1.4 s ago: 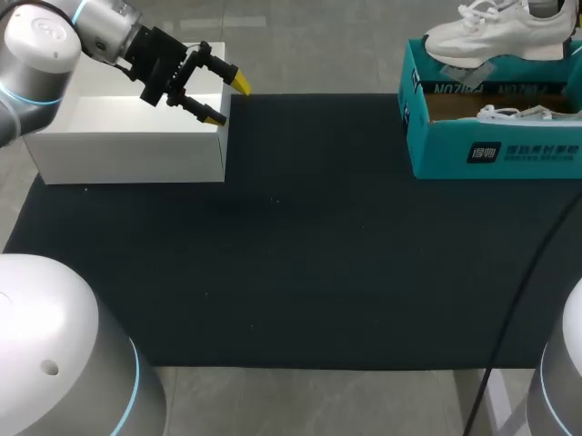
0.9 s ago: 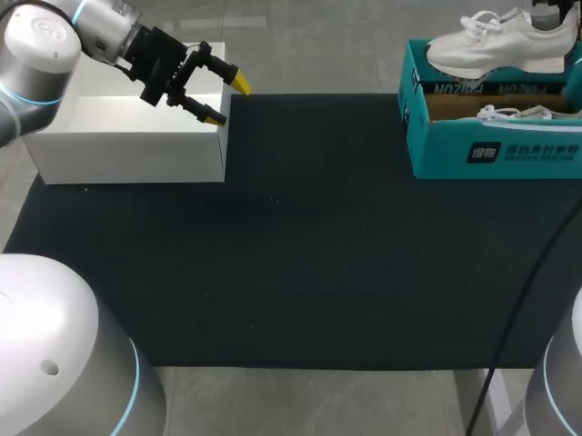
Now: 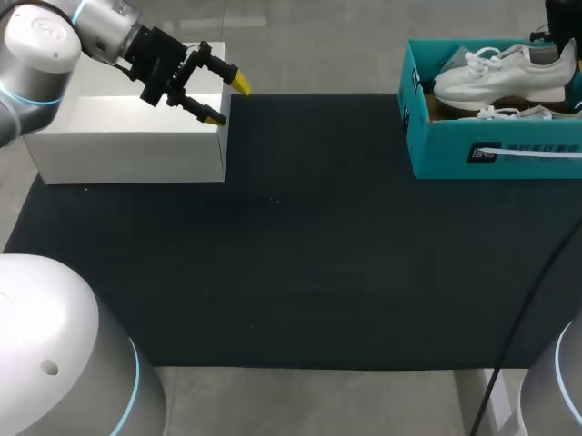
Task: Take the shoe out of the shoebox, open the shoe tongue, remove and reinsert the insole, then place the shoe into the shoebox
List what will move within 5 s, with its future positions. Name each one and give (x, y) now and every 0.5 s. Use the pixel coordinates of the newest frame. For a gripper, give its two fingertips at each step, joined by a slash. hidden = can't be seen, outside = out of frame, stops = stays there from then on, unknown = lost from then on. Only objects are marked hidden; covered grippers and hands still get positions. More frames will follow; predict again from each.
white sneaker with tag: (505, 79) (504, 89) (502, 97) stops
robot's left gripper: (248, 94)/(227, 122) (248, 94)/(227, 122) (248, 94)/(227, 122) (248, 94)/(227, 122) (248, 94)/(227, 122) (248, 94)/(227, 122) (248, 94)/(227, 122) (248, 94)/(227, 122) (248, 94)/(227, 122) (255, 70)/(231, 106) (257, 66)/(236, 108)
robot's right gripper: (573, 71)/(579, 70) (570, 84)/(576, 84) (566, 101)/(571, 100) (554, 89)/outside (533, 62)/(575, 62) (512, 56)/(556, 59) (508, 63)/(554, 63) (501, 68)/(547, 65) (495, 89)/(541, 84) (487, 104)/(534, 100) (475, 118)/(515, 105)

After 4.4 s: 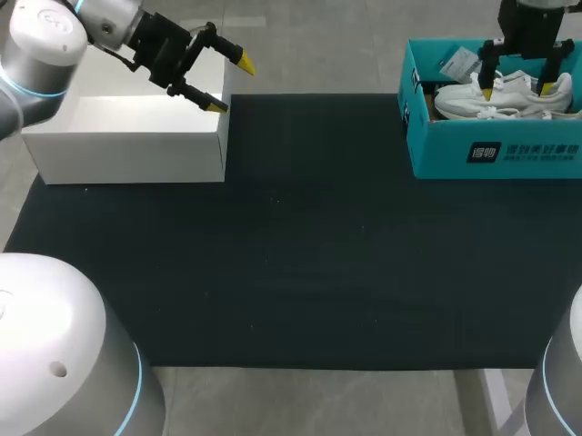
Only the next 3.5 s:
robot's left gripper: (253, 74)/(229, 108) (257, 66)/(235, 107) (238, 47)/(223, 92) (218, 62)/(215, 102) (210, 65)/(223, 98) (189, 68)/(219, 89) (165, 82)/(207, 88) (147, 106)/(193, 96)
robot's right gripper: (488, 100)/(534, 96) (475, 113)/(517, 103) (477, 118)/(521, 109) (487, 121)/(533, 116) (484, 123)/(531, 116) (499, 123)/(547, 117) (512, 126)/(561, 119) (519, 136)/(568, 131)

